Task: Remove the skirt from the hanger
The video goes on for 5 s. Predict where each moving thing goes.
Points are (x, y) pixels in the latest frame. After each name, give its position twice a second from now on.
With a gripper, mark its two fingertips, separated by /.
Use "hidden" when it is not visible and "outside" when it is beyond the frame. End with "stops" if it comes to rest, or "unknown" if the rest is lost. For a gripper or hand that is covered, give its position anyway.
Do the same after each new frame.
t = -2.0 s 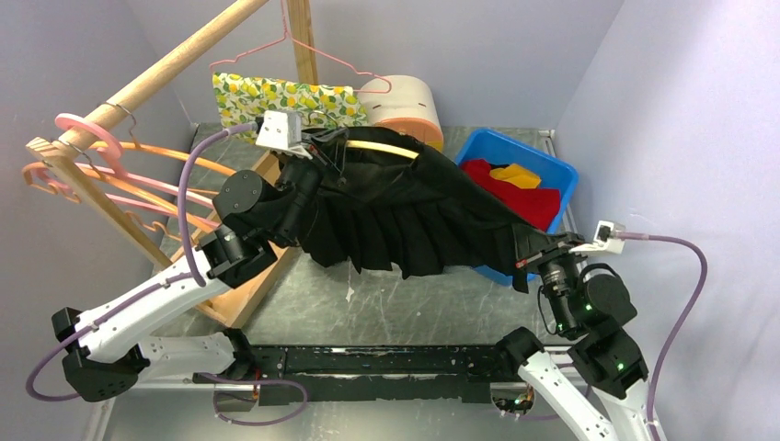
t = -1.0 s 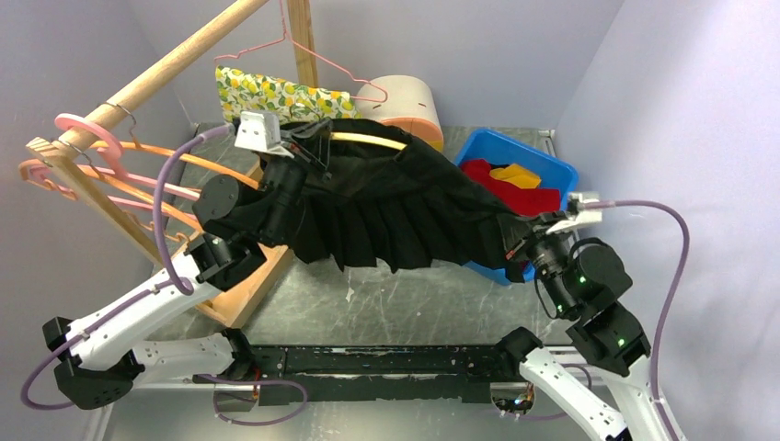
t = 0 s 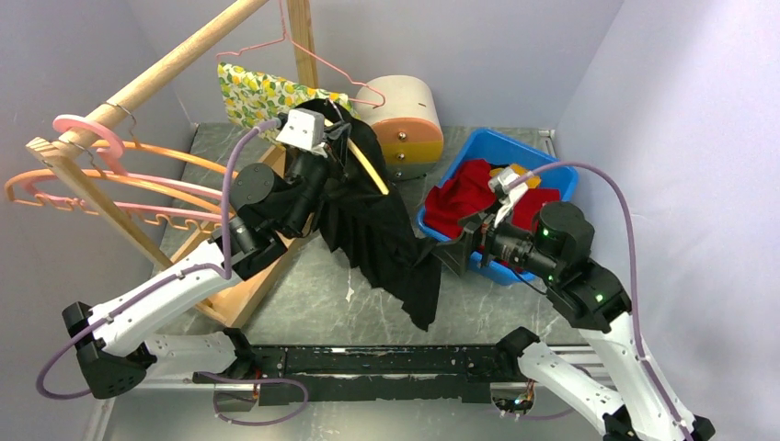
black pleated skirt: (373, 219) (368, 225) (371, 231) (375, 238) (377, 238) (380, 240) (388, 251) (386, 236) (382, 217) (390, 204) (391, 202)
yellow wavy-bar hanger: (349, 158) (352, 165) (368, 187) (379, 200) (383, 202) (384, 201) (379, 192) (368, 171) (352, 150) (349, 146) (357, 147)
robot's left gripper: (348, 124)/(349, 124) (346, 130)/(347, 131) (378, 164)/(379, 165) (391, 182)/(392, 183) (396, 184)/(396, 185) (394, 179)/(394, 180) (380, 164)/(381, 164) (369, 144)/(370, 144) (353, 122)/(354, 122) (337, 111)/(338, 110) (291, 101)/(292, 101)
robot's right gripper: (431, 245)/(457, 221) (452, 256)/(480, 230) (403, 153)/(435, 146) (384, 141)/(400, 138) (382, 145)/(387, 144) (377, 129)/(377, 129) (385, 162)/(385, 162) (416, 179)/(444, 159) (421, 256)/(436, 239) (446, 226)/(446, 226) (515, 220)/(515, 220)

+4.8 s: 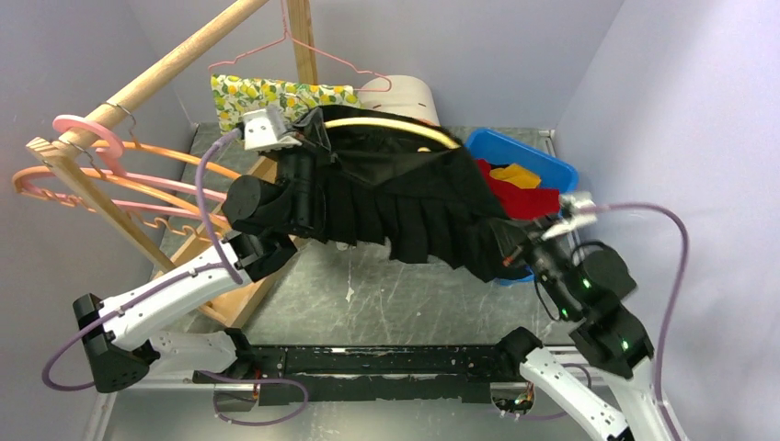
black pleated skirt: (396, 195) (383, 214) (372, 237) (419, 236) (487, 174) (521, 125) (551, 111) (543, 138) (508, 186) (508, 202) (506, 207)
yellow wavy-bar hanger: (353, 149) (364, 144) (383, 150) (393, 184) (387, 199) stops
robot's left gripper: (313, 106)/(314, 106) (279, 100)/(280, 100) (344, 107)/(344, 107) (363, 130)/(364, 131) (346, 145)/(346, 146) (355, 150)/(356, 151) (359, 149)/(359, 150) (360, 149)/(361, 149) (359, 148)/(359, 149) (366, 148)/(366, 148) (375, 152)/(375, 153)
robot's right gripper: (493, 215)/(493, 215) (498, 210)/(498, 210) (450, 206)/(450, 206) (442, 175)/(442, 175) (549, 77)/(549, 77) (585, 1)/(585, 1) outside (570, 53)/(570, 53) (546, 114)/(546, 114) (515, 183)/(515, 183) (503, 197)/(514, 207)

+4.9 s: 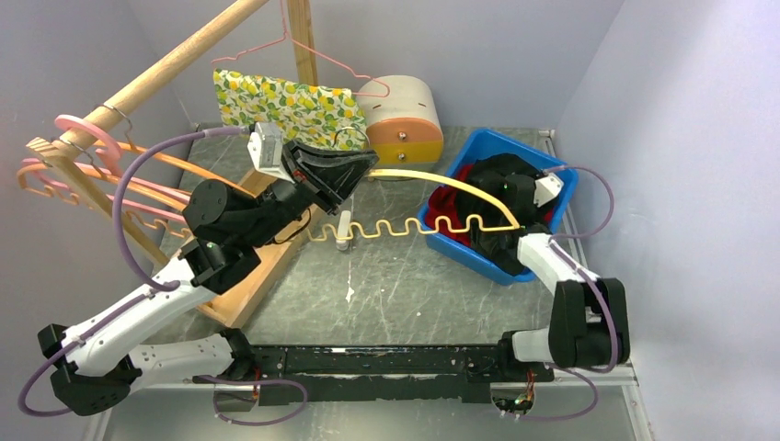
yellow wavy-bar hanger: (388, 205) (390, 202) (381, 206) (375, 212) (377, 221) (381, 227) (393, 208) (398, 175) (330, 150) (262, 125) (214, 128)
robot's left gripper: (375, 153)/(375, 153) (388, 152)/(388, 152) (386, 151)/(386, 152) (386, 169)/(387, 170) (389, 183)/(390, 184) (388, 187)/(389, 187) (382, 165)/(394, 188) (357, 149)/(381, 187) (299, 130)/(322, 177) (269, 153)/(294, 192) (272, 182)/(293, 215)
robot's right gripper: (503, 200)/(508, 204) (513, 183)/(541, 207) (475, 157)/(509, 158) (458, 212)/(485, 185) (454, 247)/(474, 218) (457, 257)/(474, 231) (461, 249)/(462, 247) (468, 232)/(469, 230) (430, 204)/(430, 203) (348, 167)/(348, 165) (290, 149)/(290, 148)

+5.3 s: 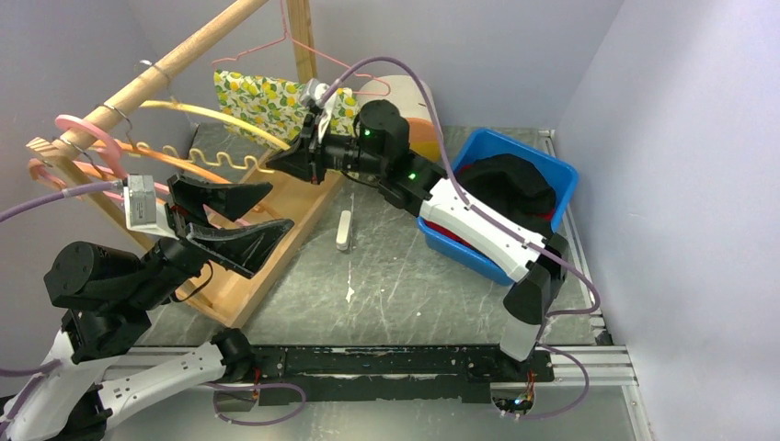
yellow wavy-bar hanger: (189, 136) (179, 148) (169, 154) (174, 151) (177, 153) (178, 155) (181, 158) (174, 152) (172, 150) (174, 152) (180, 161)
lemon-print skirt: (290, 121) (290, 121) (291, 118) (291, 120) (292, 119) (291, 120) (290, 119) (284, 117) (260, 112) (262, 114) (298, 151)
pink wire hanger: (296, 61) (296, 61) (296, 61) (296, 61) (296, 61) (296, 61) (292, 63) (282, 64) (262, 62) (263, 54) (300, 89)
robot's left gripper: (273, 183)/(293, 215) (276, 181)/(297, 213) (281, 180)/(304, 211) (283, 179)/(306, 211) (276, 181)/(298, 214) (278, 183)/(297, 217) (282, 182)/(302, 216) (292, 179)/(312, 211) (288, 176)/(308, 208) (287, 175)/(308, 208) (302, 143)/(326, 177)
robot's right gripper: (267, 162)/(268, 161) (260, 179)/(262, 174) (307, 204)/(329, 170) (361, 177)/(393, 157) (375, 103)/(407, 95) (359, 89)/(386, 74) (350, 97)/(357, 92) (328, 109)/(332, 106) (312, 109)/(312, 109) (313, 91)/(313, 91) (344, 120)/(344, 120)

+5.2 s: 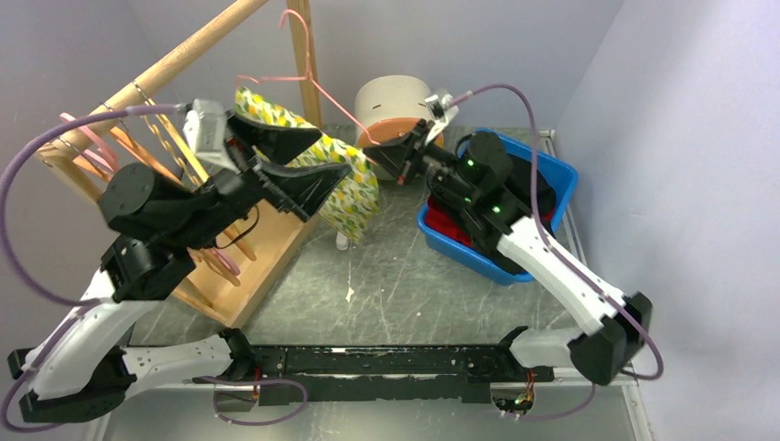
lemon-print skirt: (311, 164) (380, 212) (397, 221) (397, 226) (391, 233) (388, 234) (384, 223) (380, 214) (376, 218) stops
pink wire hanger: (313, 101) (377, 148) (394, 160) (394, 166) (385, 173) (378, 173) (375, 160) (370, 153) (367, 155) stops
robot's left gripper: (323, 132)/(350, 163) (358, 121)/(391, 143) (371, 117)/(402, 133) (381, 123)/(405, 133) (393, 130)/(394, 131) (377, 132)/(378, 132) (362, 105)/(363, 106) (354, 99)/(355, 99) (353, 99)/(354, 99) stops
robot's right gripper: (365, 146)/(365, 146) (433, 187)/(433, 187) (452, 200)/(452, 200) (448, 206)/(449, 206) (439, 207)/(439, 207) (442, 206)/(470, 188) (479, 217)/(514, 210) (446, 242)/(476, 236) (435, 263)/(461, 252) (422, 278)/(440, 261) (422, 283)/(438, 264)

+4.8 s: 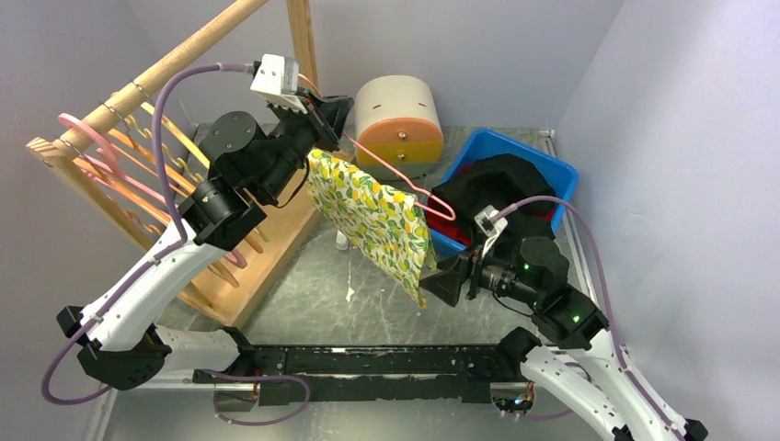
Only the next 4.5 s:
lemon-print skirt: (372, 220) (372, 219) (370, 216) (374, 205) (377, 189) (362, 176) (353, 169) (412, 200) (477, 213) (536, 219)
pink wire hanger: (363, 156) (362, 154) (357, 153) (349, 146) (336, 147) (332, 136) (323, 137) (312, 142) (311, 144) (319, 146)
robot's left gripper: (350, 98)/(351, 98) (347, 97)/(348, 97) (338, 96)/(339, 97) (322, 88)/(323, 88) (304, 84)/(305, 84) (285, 87)/(286, 87) (275, 93)/(276, 94) (247, 91)/(248, 91) (262, 97)/(263, 97) (270, 100)/(271, 100)
robot's right gripper: (420, 280)/(437, 264) (419, 282)/(433, 262) (412, 274)/(421, 264) (431, 249)/(431, 249) (444, 223)/(444, 223) (444, 185)/(444, 185) (448, 168)/(448, 168) (461, 171)/(461, 171) (518, 139)/(518, 139) (601, 121)/(601, 121)

